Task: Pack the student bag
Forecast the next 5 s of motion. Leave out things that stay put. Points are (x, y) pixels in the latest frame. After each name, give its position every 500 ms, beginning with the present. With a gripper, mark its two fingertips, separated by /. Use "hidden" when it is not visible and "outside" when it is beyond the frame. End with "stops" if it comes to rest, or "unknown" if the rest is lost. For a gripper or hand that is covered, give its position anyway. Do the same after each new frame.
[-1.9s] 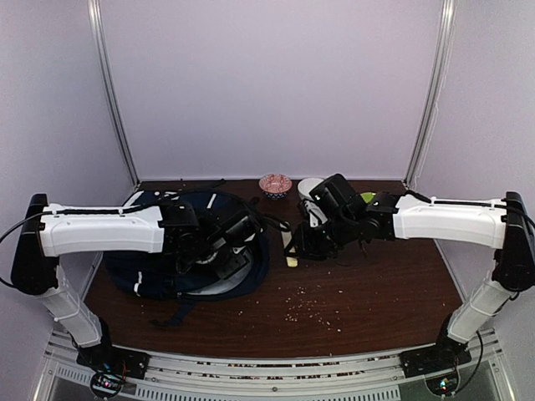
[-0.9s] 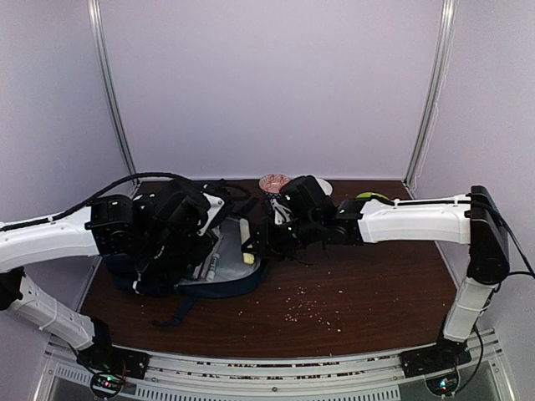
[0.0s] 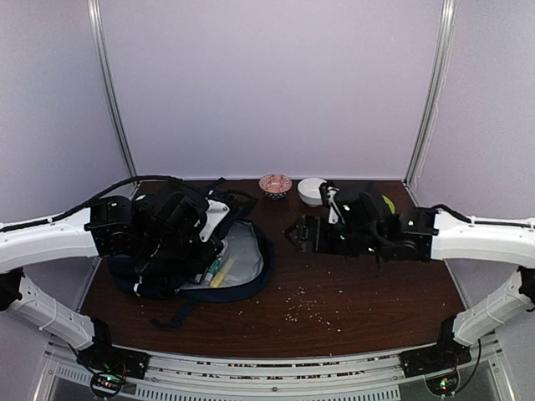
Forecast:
navy blue backpack: (191, 245) (195, 248) (199, 249) (212, 252) (231, 257) (240, 259) (239, 258) (239, 257) (240, 255) stops
left gripper: (217, 254)/(221, 250) (224, 266)/(231, 257) (184, 266)/(187, 255) (174, 266)/(175, 256) (186, 267)/(187, 259) (193, 274)/(194, 267) (198, 285)/(197, 278) (201, 293)/(200, 287) (200, 283)/(199, 277) (199, 272)/(197, 267) (198, 266)/(196, 261)
right gripper: (286, 236)/(285, 230) (280, 256)/(280, 250) (262, 252)/(262, 246) (274, 255)/(274, 249) (309, 264)/(309, 258) (321, 266)/(321, 260) (315, 261)/(315, 255) (307, 260)/(307, 254) (288, 279)/(288, 273) (268, 297)/(269, 292) (250, 309)/(251, 304)

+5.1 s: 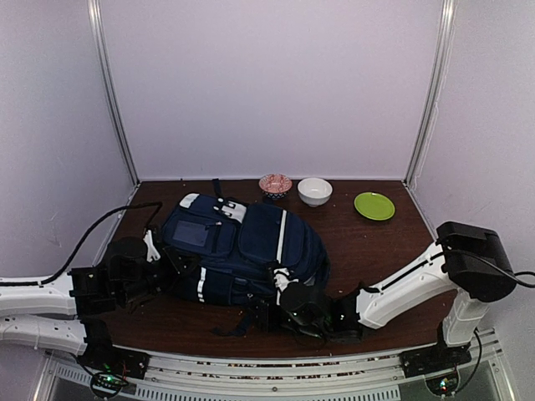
navy blue backpack: (241, 252) (240, 252) (240, 252) (239, 252) (238, 252) (230, 255) (232, 256) (238, 253) (233, 249) (230, 250) (228, 250)
left gripper: (198, 266)/(196, 261) (197, 265)/(196, 260) (196, 264)/(195, 259) (195, 265)/(194, 260) (193, 266)/(192, 261) (182, 268)/(180, 263) (178, 265)/(177, 260) (181, 257)/(181, 252) (175, 253)/(174, 248) (175, 269)/(173, 263) (194, 281)/(193, 276)
right gripper: (247, 308)/(248, 303) (247, 305)/(249, 300) (248, 301)/(250, 296) (255, 300)/(257, 295) (269, 299)/(270, 294) (298, 295)/(299, 290) (312, 291)/(314, 286) (306, 294)/(308, 289) (281, 300)/(283, 295) (270, 301)/(271, 296) (263, 301)/(264, 296)

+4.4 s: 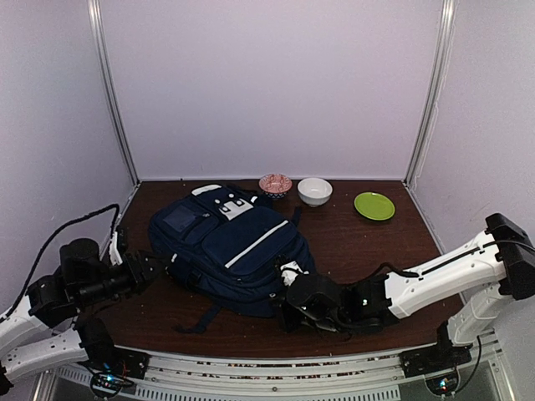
left gripper: (170, 266)/(167, 260) (189, 278)/(187, 272) (209, 290)/(208, 285) (228, 301)/(227, 296) (227, 299)/(226, 294) (229, 302)/(228, 297) (230, 302)/(229, 297) (231, 302)/(230, 297) (233, 301)/(232, 296) (228, 298)/(227, 293) (227, 299)/(226, 294)
right gripper: (272, 301)/(273, 296) (265, 301)/(266, 296) (257, 301)/(259, 296) (248, 302)/(250, 297) (244, 303)/(246, 298) (243, 304)/(245, 299) (243, 304)/(245, 299) (243, 305)/(244, 300) (243, 306)/(245, 301) (241, 308)/(243, 303) (240, 311)/(241, 306)

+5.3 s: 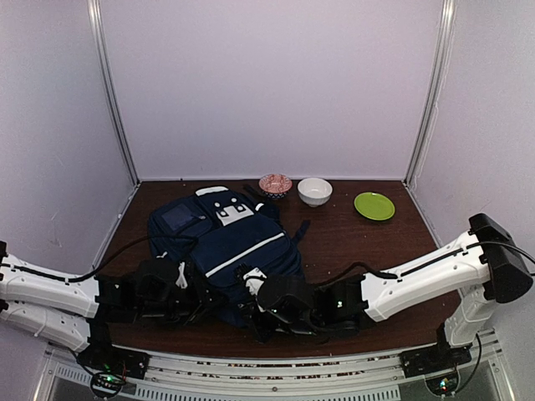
navy blue backpack: (224, 255) (217, 259) (208, 262) (199, 266) (199, 267) (201, 267) (201, 266) (198, 265) (195, 264) stops
left gripper: (228, 302)/(227, 297) (201, 303)/(199, 298) (171, 304)/(170, 298) (144, 304)/(142, 297) (156, 298)/(155, 289) (180, 287)/(181, 274) (211, 290)/(216, 277) (222, 306)/(228, 296) (220, 310)/(228, 300) (222, 306)/(228, 299) (216, 296)/(221, 290)
right gripper: (239, 310)/(241, 305) (254, 311)/(256, 306) (263, 310)/(264, 305) (268, 311)/(269, 306) (267, 307)/(268, 302) (255, 287)/(256, 279) (252, 280)/(253, 274) (247, 266)/(249, 261) (246, 263)/(247, 257) (244, 262)/(246, 257) (242, 270)/(243, 263)

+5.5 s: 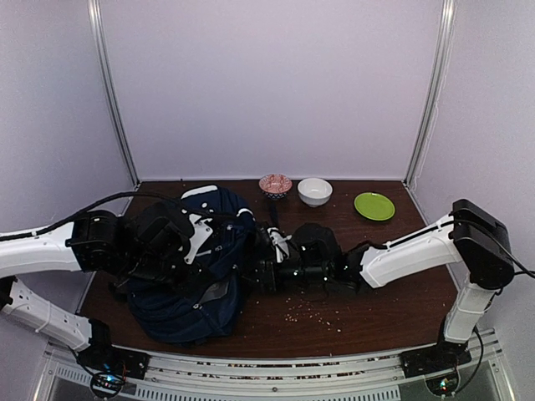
navy blue backpack: (189, 264) (187, 266) (184, 267) (183, 268) (184, 268) (184, 271) (186, 274) stops
left gripper: (209, 285)/(212, 281) (202, 286)/(205, 282) (193, 288)/(196, 284) (191, 288)/(194, 284) (190, 288)/(192, 284) (194, 290)/(198, 283) (217, 284)/(226, 272) (216, 282)/(227, 269) (212, 284)/(220, 275) stops
right gripper: (239, 278)/(241, 271) (228, 277)/(230, 272) (217, 276)/(218, 272) (215, 280)/(216, 275) (215, 286)/(216, 281) (226, 292)/(227, 287) (237, 298)/(238, 292) (237, 303)/(238, 298) (231, 305)/(232, 300) stops

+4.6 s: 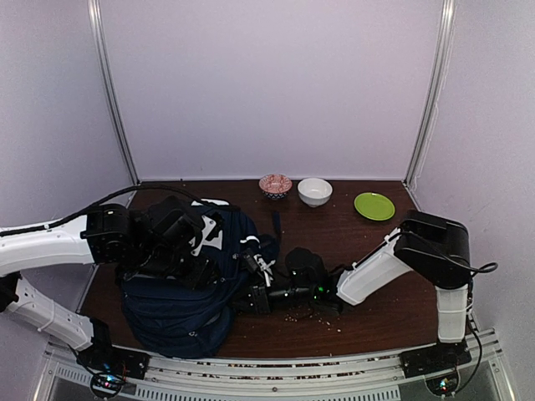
navy blue backpack: (187, 275) (187, 275) (188, 277) (188, 279) (189, 280) (190, 281) (190, 281) (190, 281) (191, 279) (196, 275) (201, 270)
left gripper: (211, 286)/(220, 277) (213, 286)/(222, 277) (219, 290)/(229, 278) (225, 294)/(238, 278) (231, 298)/(250, 281) (228, 288)/(246, 270) (243, 266)/(259, 254) (255, 251)/(269, 244) (255, 256)/(268, 249) (256, 241)/(266, 236) (257, 226)/(264, 223)
right gripper: (230, 306)/(231, 301) (230, 307)/(231, 302) (235, 310)/(236, 305) (240, 314)/(241, 309) (243, 318)/(244, 313) (243, 318)/(244, 312) (243, 317)/(244, 312) (243, 317)/(244, 312) (240, 319)/(241, 314) (230, 325)/(231, 320) (219, 331)/(221, 326)

